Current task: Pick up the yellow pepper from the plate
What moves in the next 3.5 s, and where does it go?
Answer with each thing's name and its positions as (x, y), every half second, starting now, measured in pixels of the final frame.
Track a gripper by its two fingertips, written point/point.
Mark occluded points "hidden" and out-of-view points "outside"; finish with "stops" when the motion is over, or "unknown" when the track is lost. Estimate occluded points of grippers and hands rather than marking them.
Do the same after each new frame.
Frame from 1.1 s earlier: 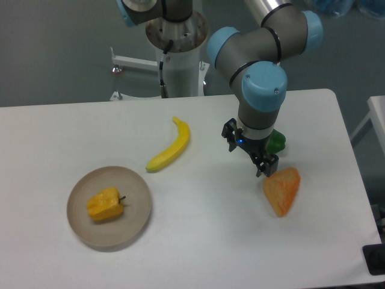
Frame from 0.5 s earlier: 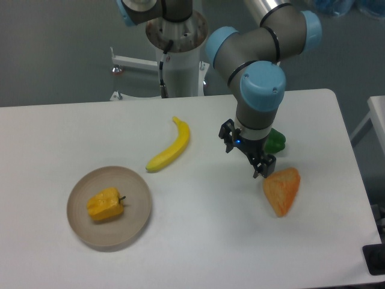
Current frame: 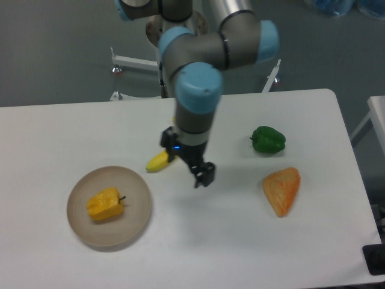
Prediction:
yellow bell pepper: (106, 205) (106, 205) (106, 205) (106, 205) (103, 204) (143, 190) (182, 177) (221, 163)
gripper: (200, 184)/(175, 161) (142, 190)/(122, 165) (124, 204)/(107, 179) (120, 213)/(105, 189) (112, 207)/(110, 204) (125, 194)/(123, 191) (197, 177)/(193, 175) (231, 165)/(228, 162)

